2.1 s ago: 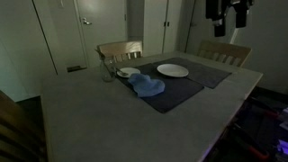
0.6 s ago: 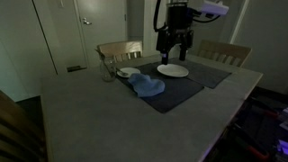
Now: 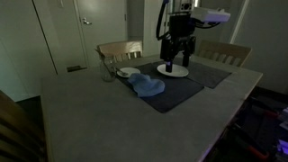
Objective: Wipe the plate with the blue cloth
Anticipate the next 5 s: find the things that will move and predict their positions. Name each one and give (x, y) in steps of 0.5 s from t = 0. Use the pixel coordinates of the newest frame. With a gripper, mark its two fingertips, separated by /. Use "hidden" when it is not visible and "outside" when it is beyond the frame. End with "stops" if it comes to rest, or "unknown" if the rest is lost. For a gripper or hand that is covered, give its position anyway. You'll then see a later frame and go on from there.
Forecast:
blue cloth: (146, 86) (146, 86) (146, 86) (146, 86) (147, 86) (147, 86) (147, 86) (147, 86) (147, 87) (149, 86) (153, 81)
gripper: (184, 66)/(169, 71) (172, 68)/(161, 74) (154, 70)/(145, 74) (144, 75)/(137, 79) (143, 80)/(136, 85) (143, 81)/(136, 85) (144, 75)/(139, 80) (146, 79)/(141, 84) (147, 81)/(143, 86) (147, 84)/(145, 86) (151, 79)/(151, 80)

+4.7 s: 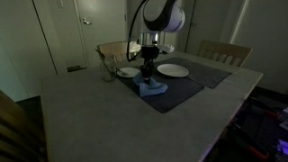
blue cloth: (150, 86) (156, 77) (161, 66) (168, 59) (176, 60) (180, 66) (179, 69) (177, 70) (177, 70) (176, 70) (174, 70)
gripper: (148, 84)/(147, 85) (154, 73)/(153, 74) (160, 62)/(159, 63) (166, 55)/(166, 56) (174, 56)/(174, 57) (179, 64)/(178, 64) (177, 69)/(176, 69) (175, 67)/(173, 68) (175, 67)/(173, 68) (174, 68)/(173, 69) (171, 71)/(170, 72)

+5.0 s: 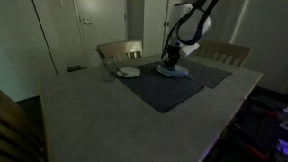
blue cloth: (174, 70) (172, 69) (172, 69) (171, 69) (170, 70) (170, 70) (175, 70) (181, 68) (179, 68) (174, 70) (169, 71)
gripper: (171, 71)/(170, 72) (171, 67)/(170, 68) (170, 67)/(169, 68) (170, 67)/(169, 68) (170, 69)/(168, 69) (169, 70)/(168, 71) (174, 68)/(173, 69) (181, 66)/(180, 67) (179, 67)/(177, 68) (172, 69)/(171, 70) (168, 70)/(166, 70)

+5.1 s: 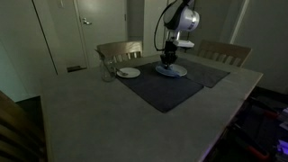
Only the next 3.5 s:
blue cloth: (168, 71) (172, 69) (175, 68) (169, 69) (162, 67) (149, 64) (146, 74) (147, 82)
gripper: (168, 70)/(167, 70) (171, 68)/(170, 68) (175, 66)/(174, 67) (168, 68)/(166, 69) (162, 65)/(161, 65) (149, 60)/(148, 60) (144, 69)/(143, 70) (146, 81)/(145, 81)

